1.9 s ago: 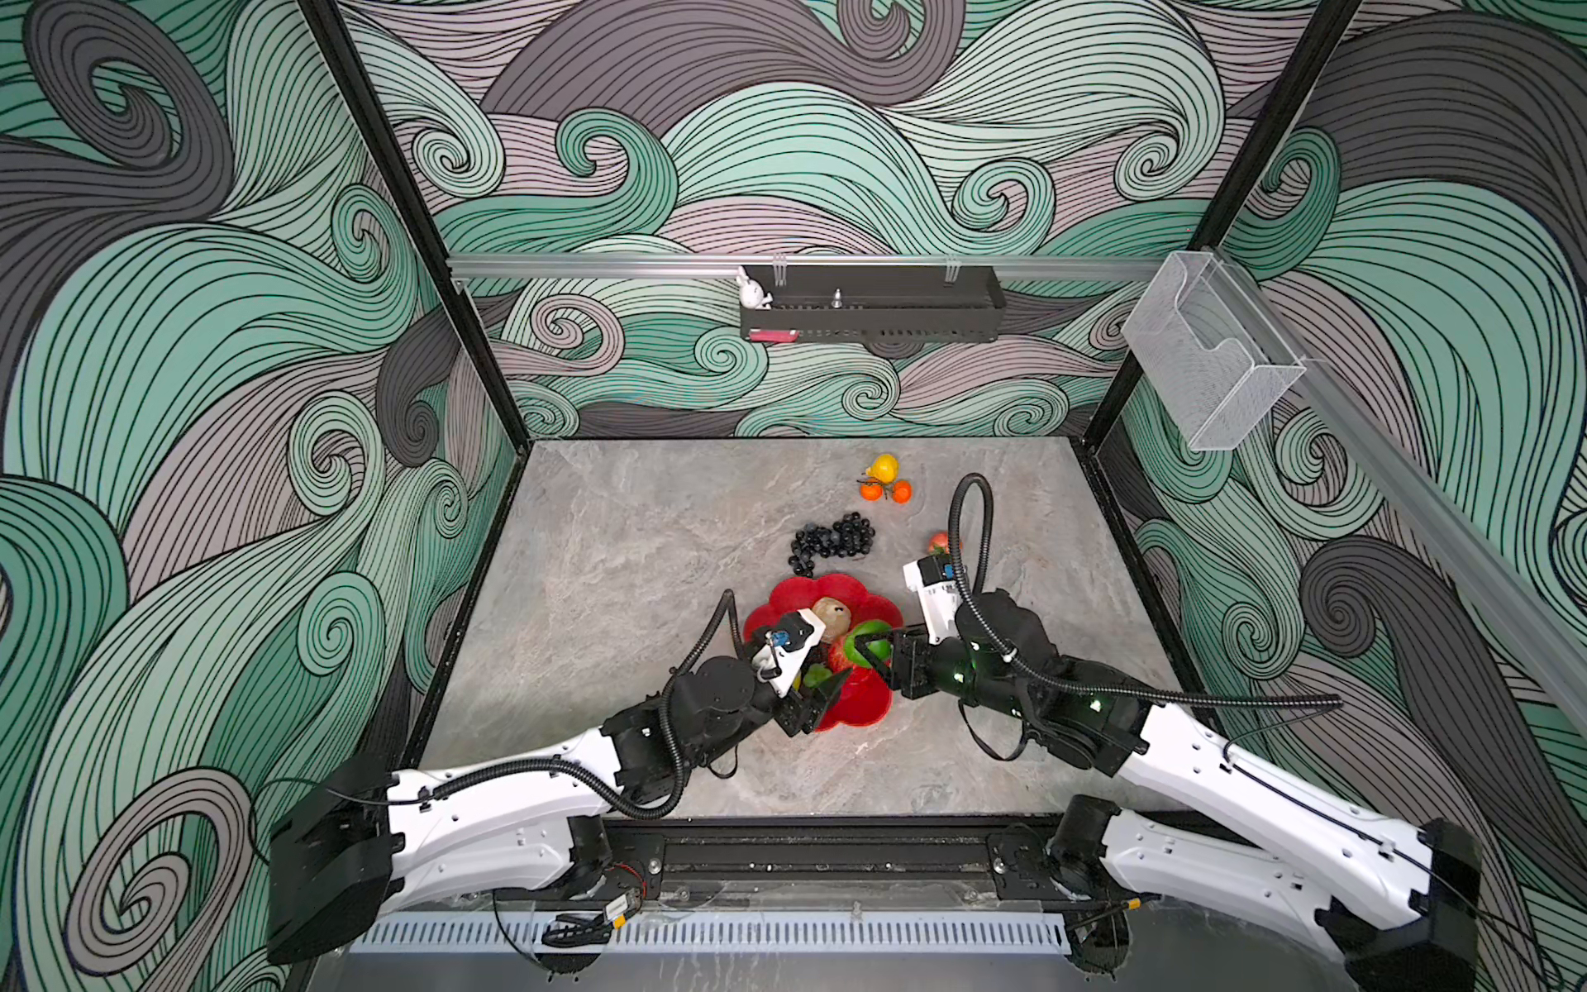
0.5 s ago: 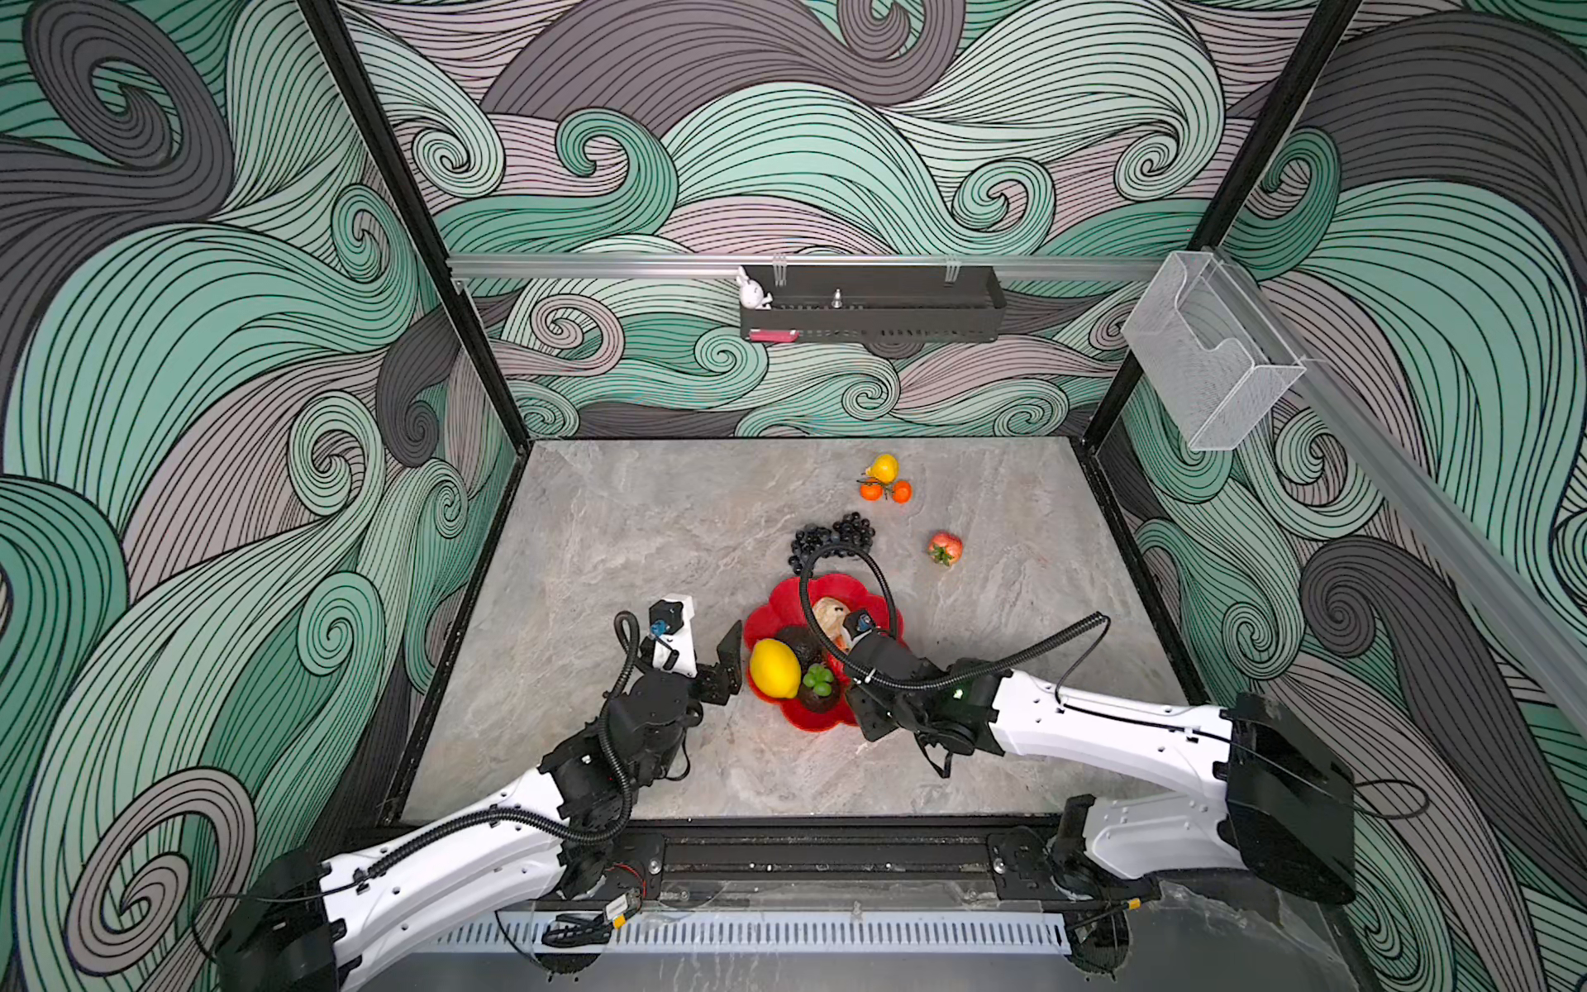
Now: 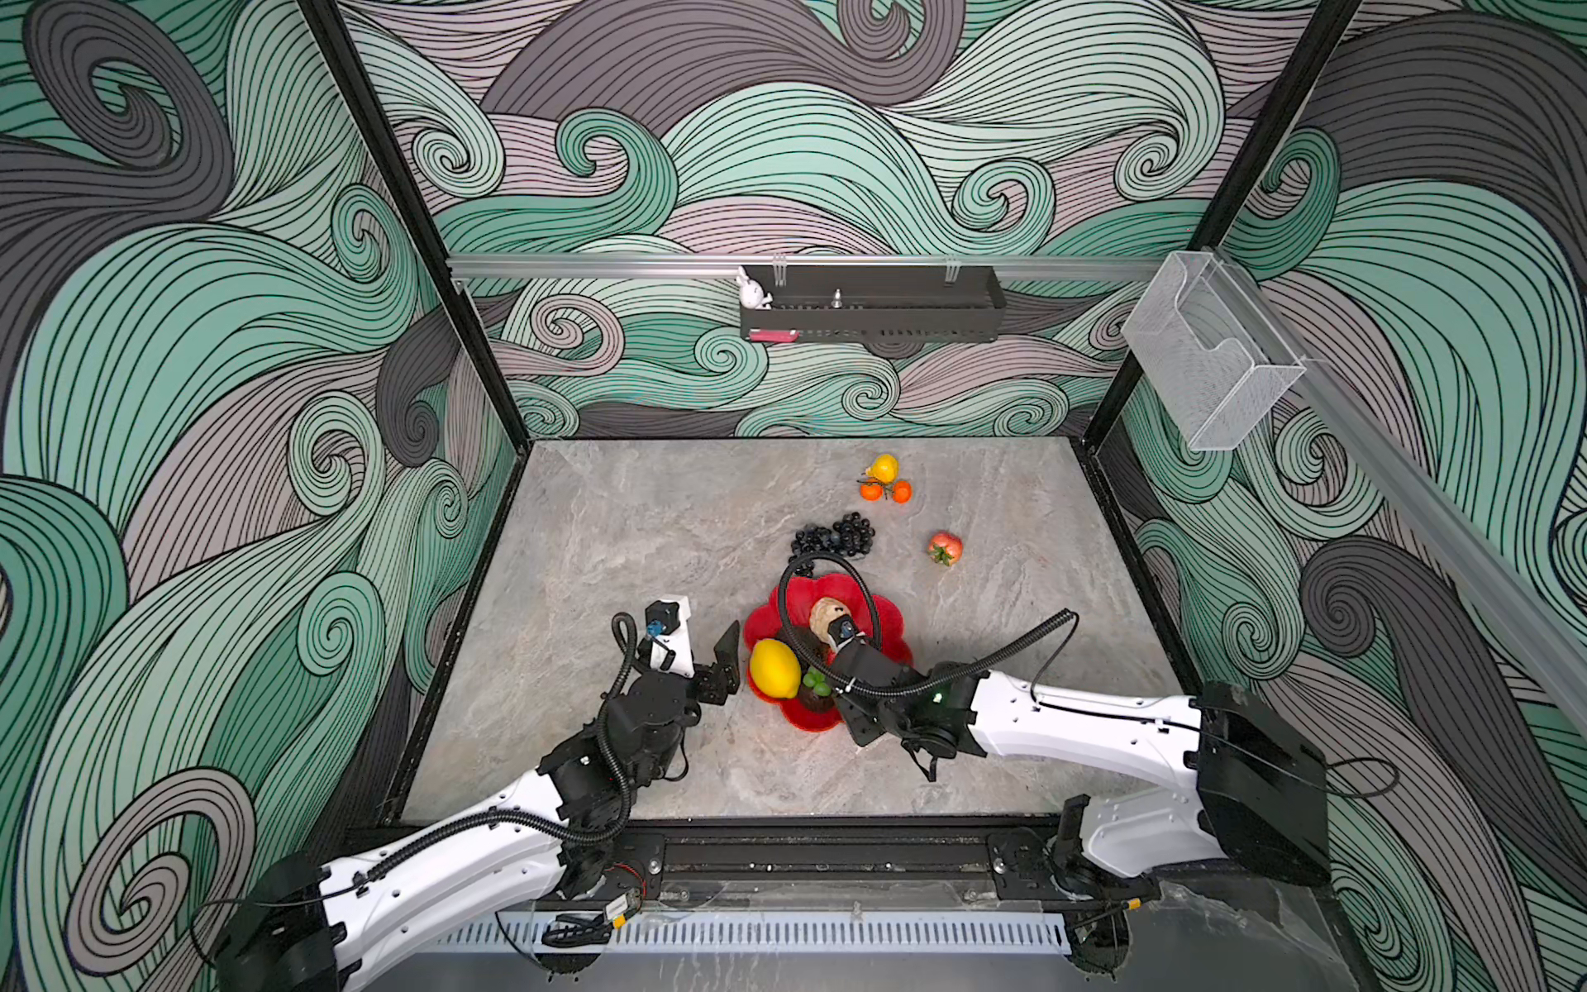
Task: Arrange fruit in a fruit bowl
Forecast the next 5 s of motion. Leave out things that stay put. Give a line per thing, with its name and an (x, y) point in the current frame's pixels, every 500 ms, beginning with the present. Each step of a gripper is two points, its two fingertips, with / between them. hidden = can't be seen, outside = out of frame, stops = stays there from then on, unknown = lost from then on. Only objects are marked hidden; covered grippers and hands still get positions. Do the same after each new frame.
robot's right gripper: (841, 702)/(870, 684) (835, 704)/(871, 682) (836, 704)/(877, 679) (841, 686)/(892, 657) (884, 600)/(944, 585) (946, 548)/(1003, 560) (927, 528)/(979, 545) (933, 528)/(982, 545) (924, 536)/(967, 550) stops

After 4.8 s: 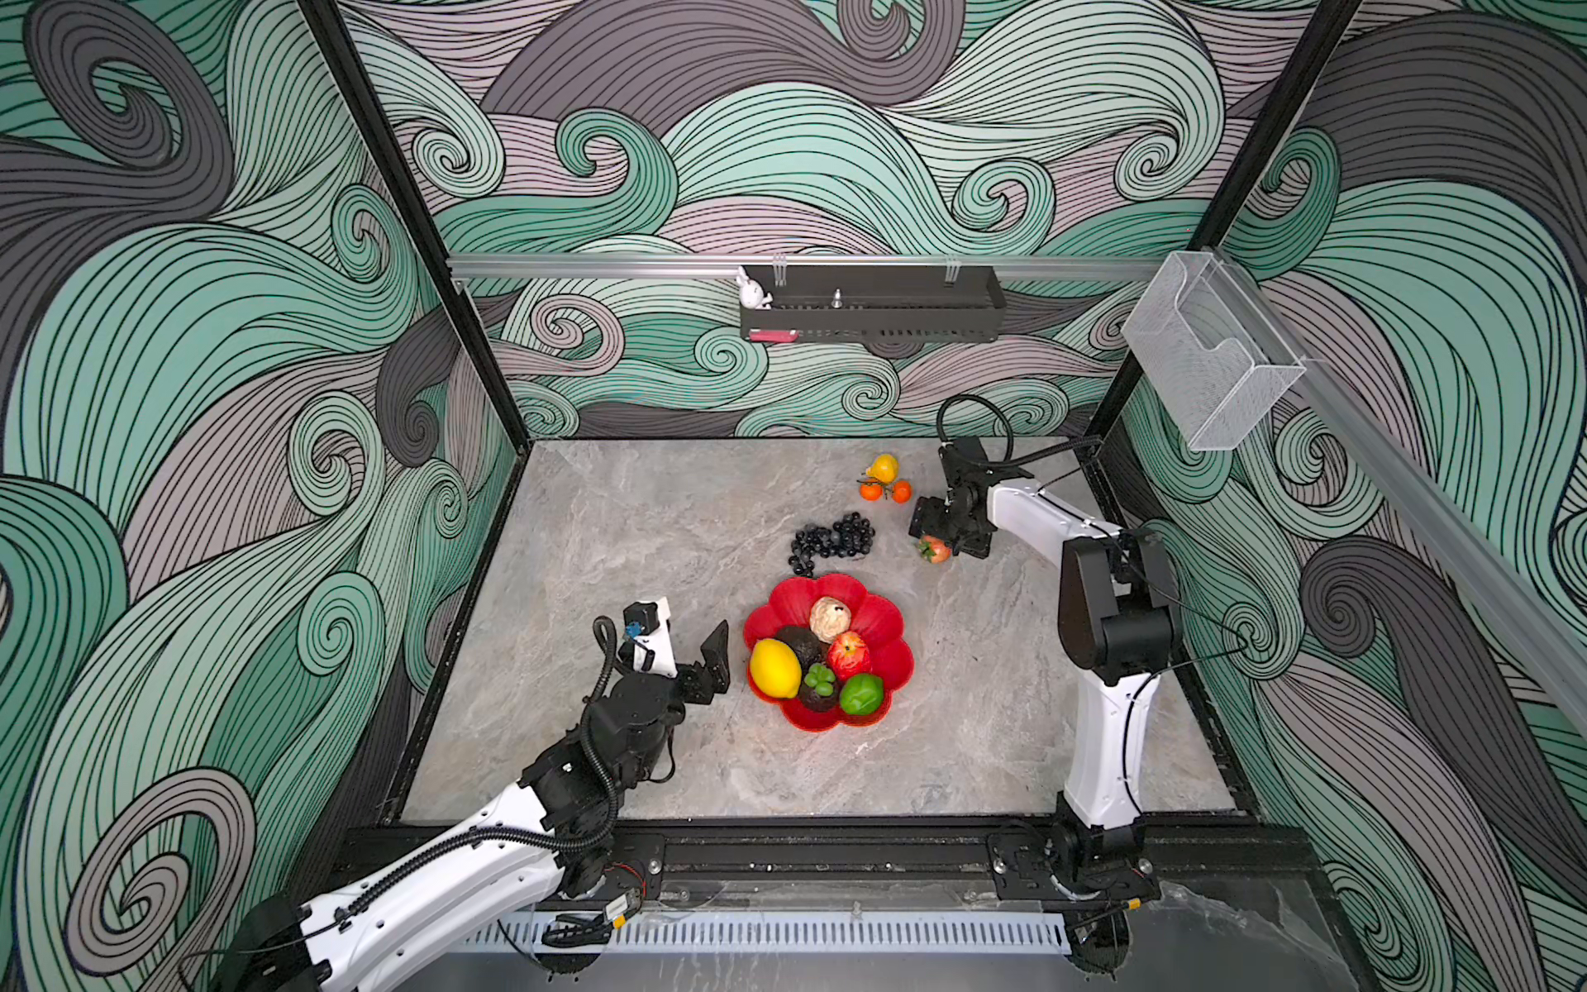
red strawberry: (935, 546) (937, 546) (943, 546) (934, 545) (862, 575) (833, 588) (821, 595) (818, 595) (814, 597) (804, 601) (797, 591)
robot's left gripper: (670, 622)/(725, 624) (670, 622)/(726, 624) (672, 623)/(727, 625) (749, 591)/(793, 599) (801, 606)/(832, 618) (812, 603)/(831, 615) (814, 606)/(832, 619) (816, 611)/(823, 617) (815, 612)/(817, 613) (799, 613)/(801, 614) (789, 593)/(792, 594)
robot's right gripper: (916, 531)/(962, 546) (917, 542)/(954, 553) (922, 542)/(953, 553) (916, 530)/(940, 550) (842, 557)/(861, 577) (816, 575)/(836, 594) (803, 583)/(824, 602) (801, 582)/(822, 601) (801, 581)/(824, 602) (822, 571)/(865, 593) (908, 602)/(959, 611)

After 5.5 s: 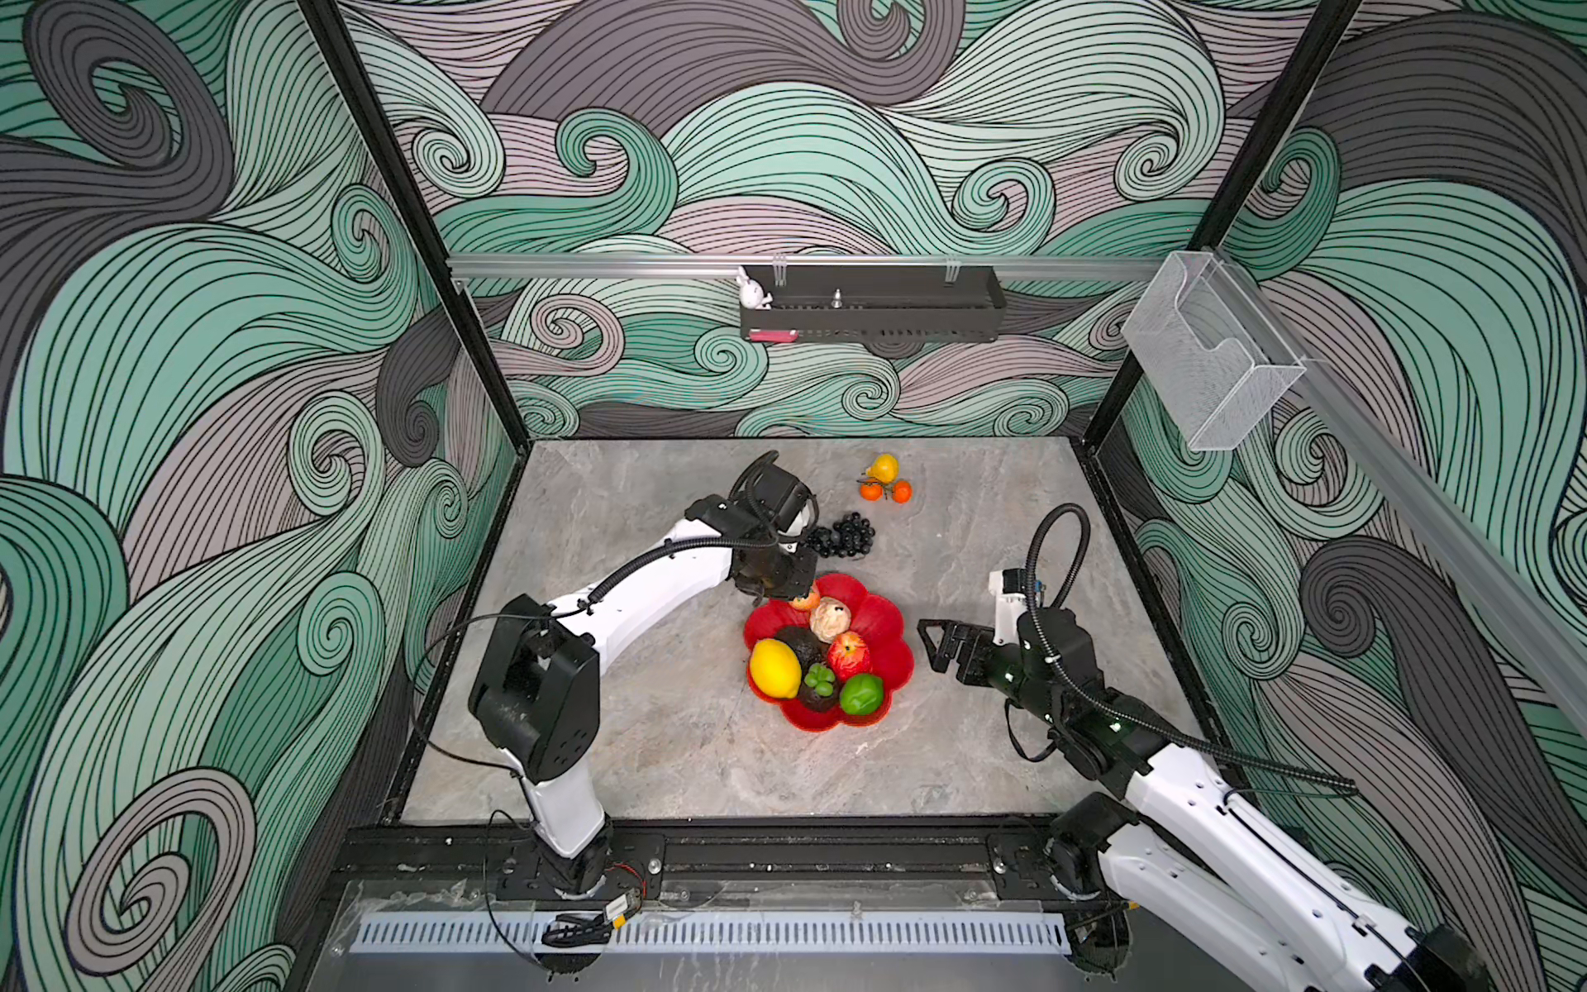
robot's left gripper: (799, 590)/(801, 590) (790, 602)/(792, 602) (784, 602)/(789, 602) (778, 606)/(792, 606) (757, 590)/(783, 590) (668, 622)/(708, 617) stops
robot's right gripper: (920, 624)/(972, 632) (921, 623)/(972, 631) (920, 625)/(972, 634) (925, 626)/(978, 636) (927, 610)/(984, 622) (923, 552)/(980, 572) (910, 493)/(951, 513) (894, 460)/(931, 475) (885, 452)/(916, 466) (880, 456)/(909, 470) (868, 458)/(897, 471)

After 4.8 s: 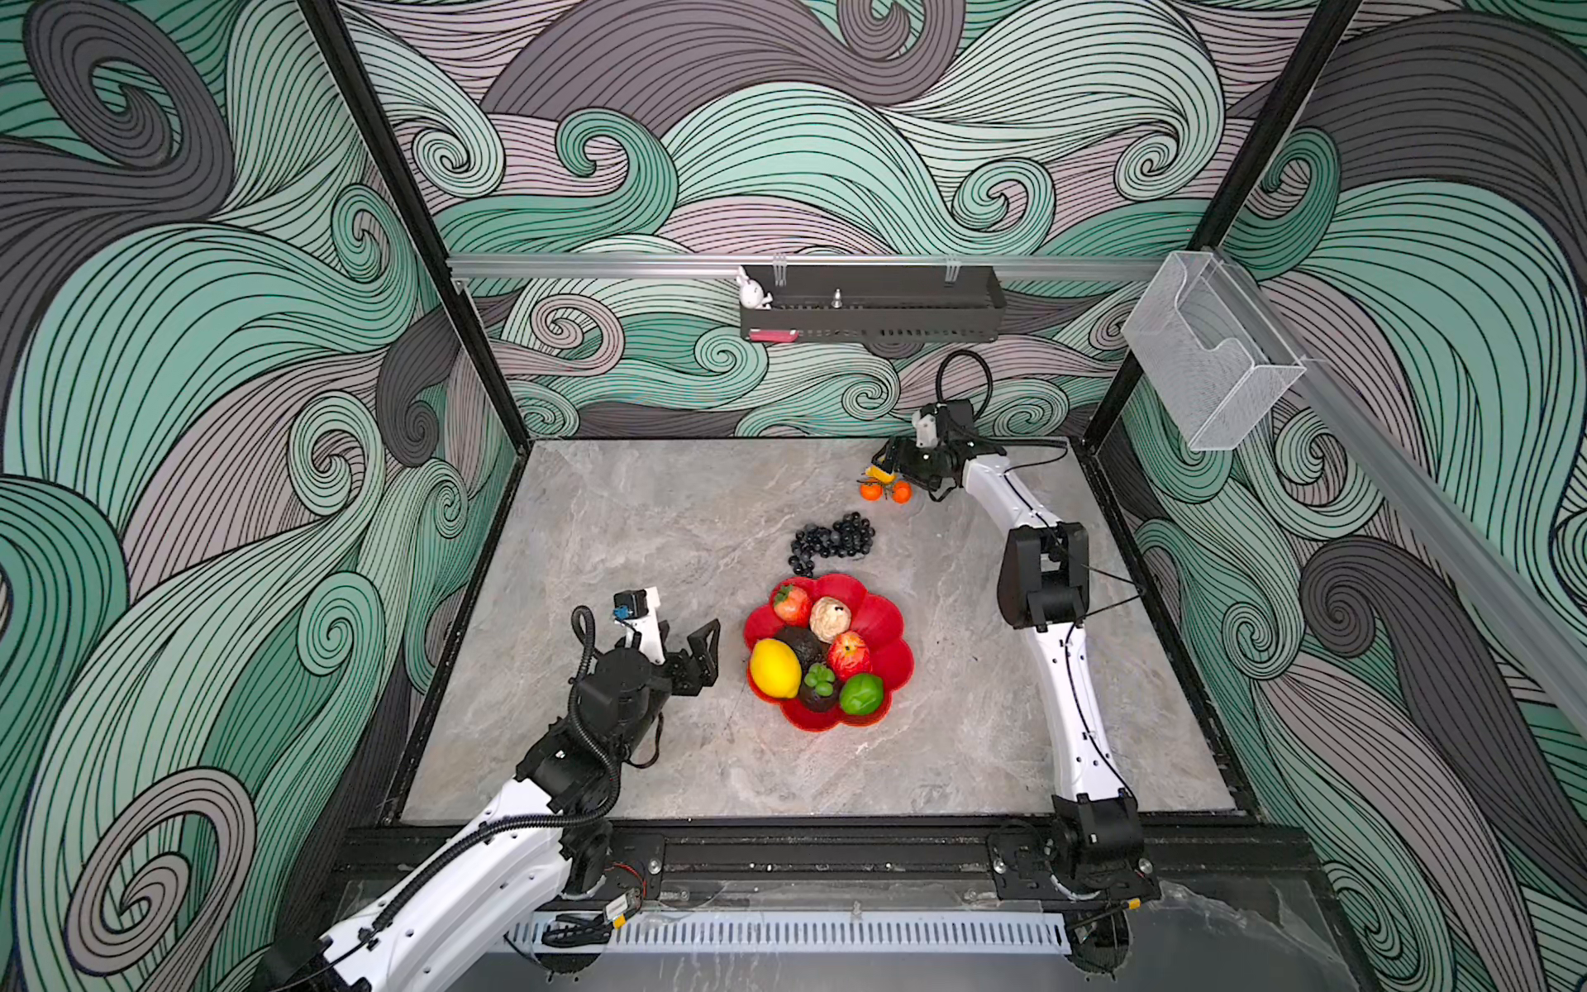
small yellow pear: (883, 469) (880, 469) (880, 469) (918, 469) (919, 500) (889, 558) (867, 598) (852, 618) (842, 625) stops
robot's left gripper: (669, 624)/(717, 623) (669, 624)/(717, 623) (669, 624)/(717, 623) (672, 628)/(722, 628) (694, 605)/(746, 612) (743, 592)/(790, 619) (813, 608)/(846, 656) (830, 602)/(859, 651) (841, 611)/(861, 650) (840, 618)/(856, 647) (826, 613)/(843, 640)
robot's right gripper: (874, 458)/(903, 471) (869, 460)/(893, 471) (875, 462)/(896, 471) (914, 465)/(936, 477) (927, 478)/(948, 493) (875, 543)/(891, 556) (858, 600)/(870, 610) (844, 616)/(855, 623) (832, 626)/(843, 633) (831, 626)/(847, 633) (900, 607)/(937, 613)

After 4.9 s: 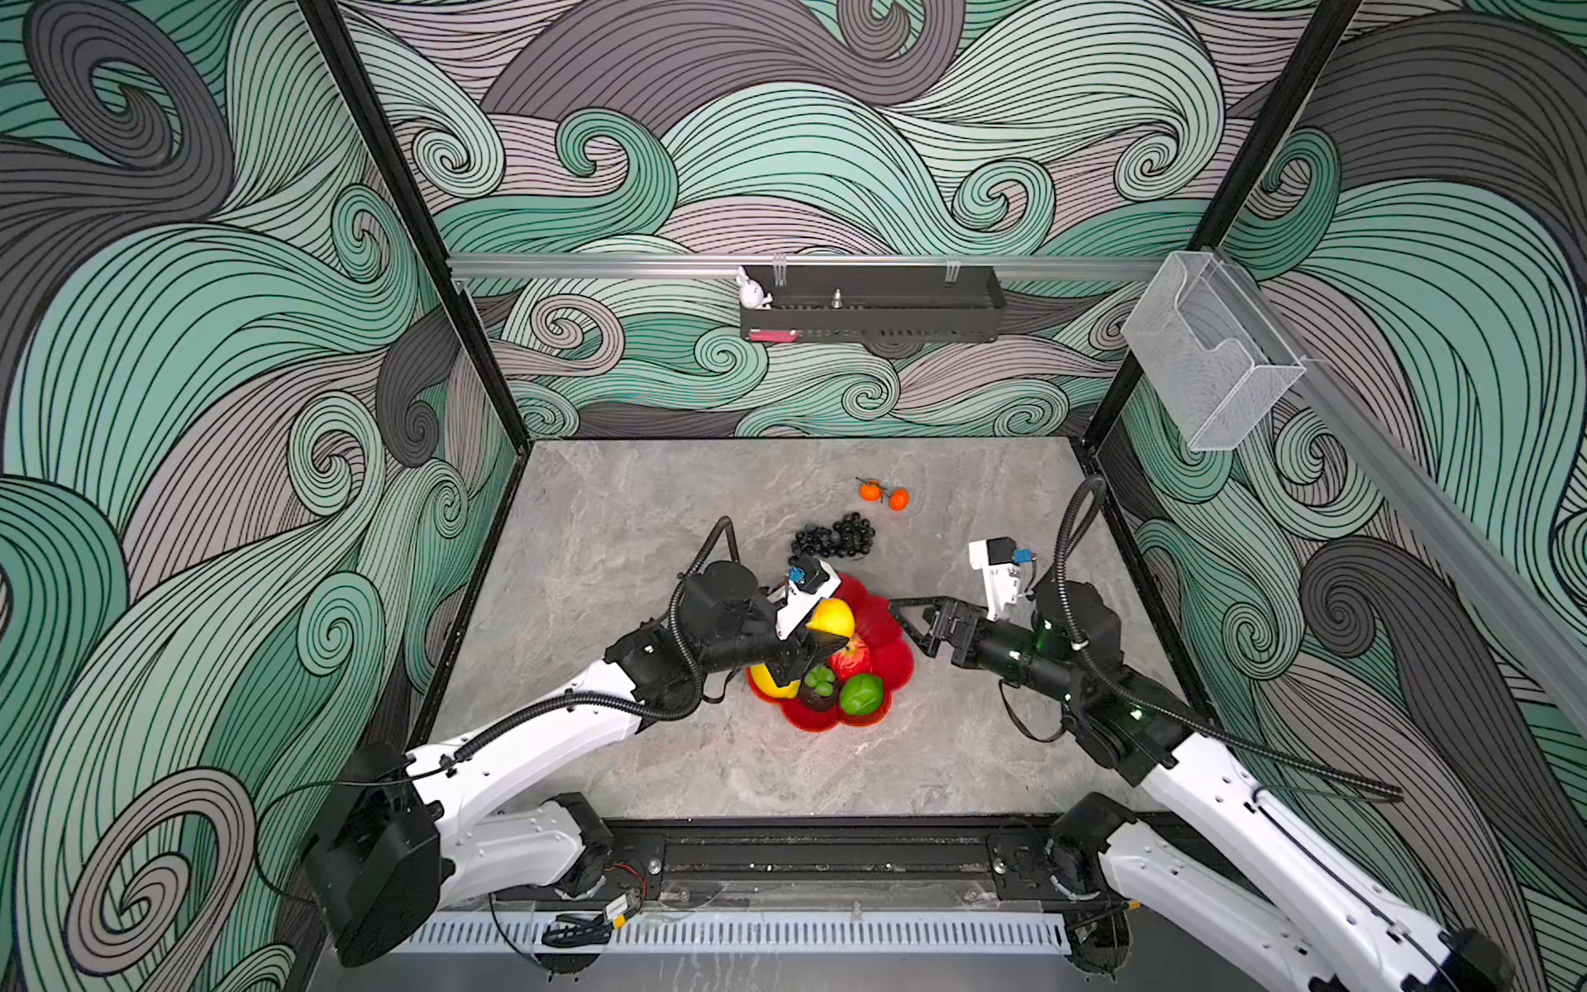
small yellow pear: (831, 622) (831, 618) hidden hidden hidden hidden (764, 625) stops
robot's left gripper: (827, 613)/(845, 641) (815, 613)/(834, 638) (790, 617)/(809, 641) (765, 614)/(784, 636) (761, 612)/(782, 633) (763, 611)/(793, 638) (763, 601)/(799, 631) (759, 598)/(799, 625) (686, 593)/(738, 604) (645, 625)/(703, 635) (651, 624)/(711, 637)
robot's right gripper: (889, 606)/(923, 613) (935, 648)/(980, 657) (937, 654)/(983, 665) (938, 657)/(983, 668) (931, 661)/(978, 670) (930, 661)/(977, 669) (931, 643)/(982, 656) (922, 607)/(972, 620) (893, 543)/(936, 549) (859, 500)/(897, 487) (858, 491)/(887, 473)

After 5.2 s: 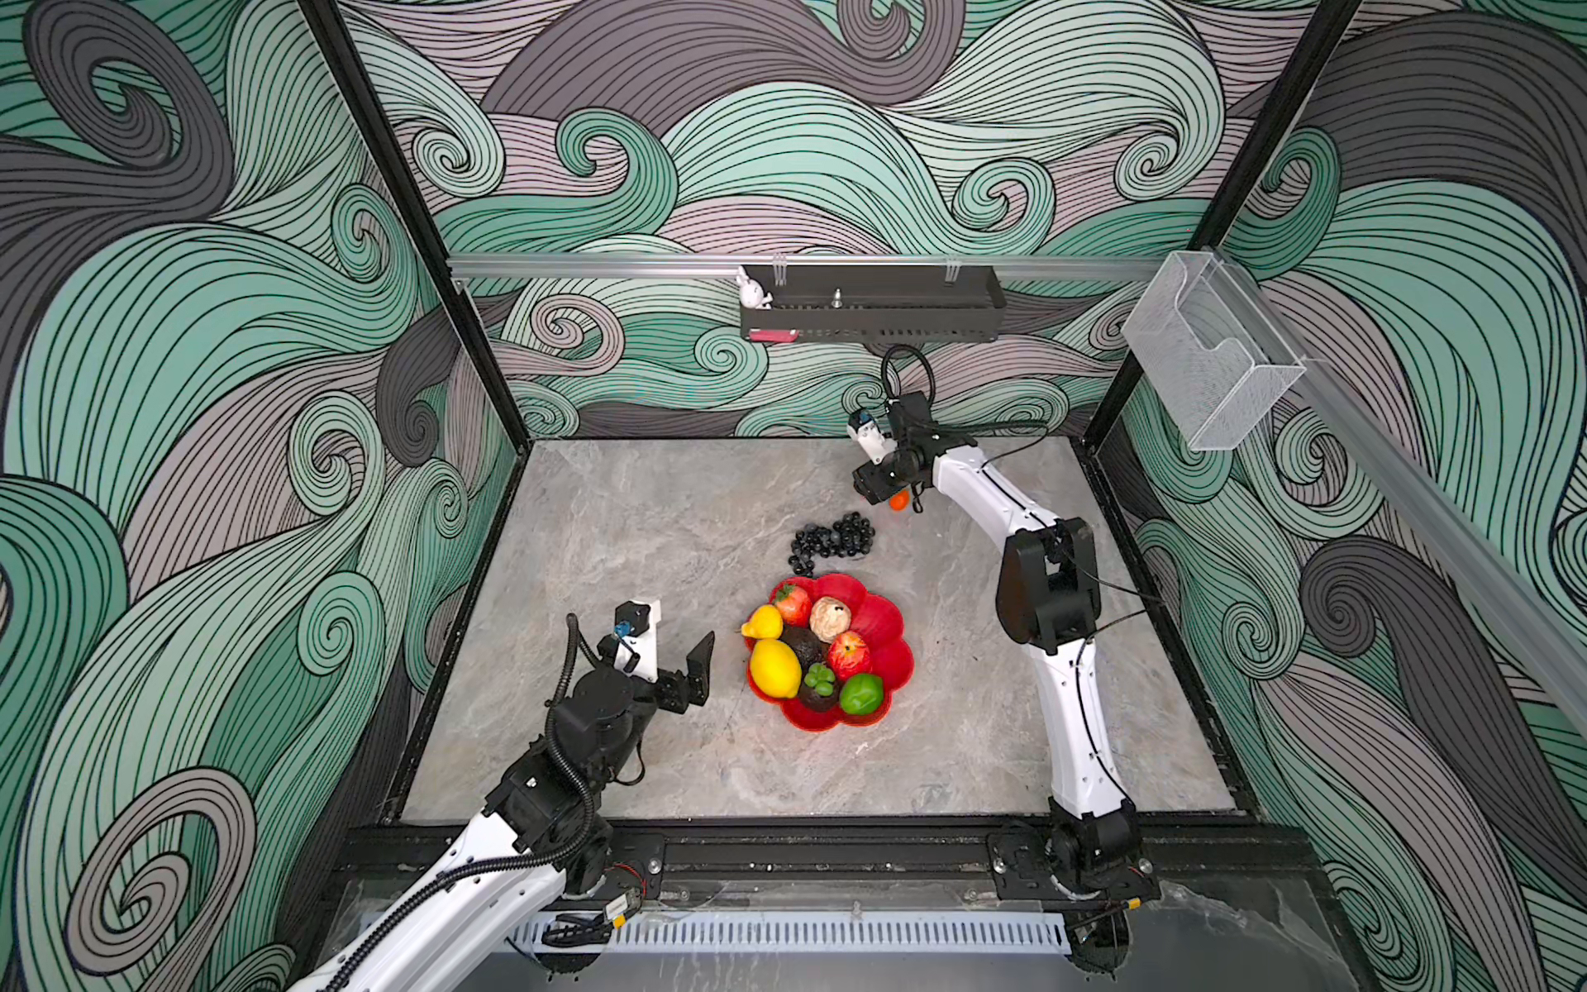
pair of small oranges on a stem: (883, 494) (883, 494) (883, 494) (883, 496) (885, 501) (901, 510) (881, 555) (856, 609) (838, 640) (825, 642) (813, 636)
robot's right gripper: (858, 486)/(884, 469) (855, 485)/(873, 472) (857, 484)/(870, 473) (861, 480)/(866, 476) (867, 484)/(869, 483) (896, 478)/(898, 477) (882, 518)/(884, 518) (839, 578)/(841, 577) (817, 610)/(818, 609) (805, 610)/(806, 609) (793, 603)/(795, 601)

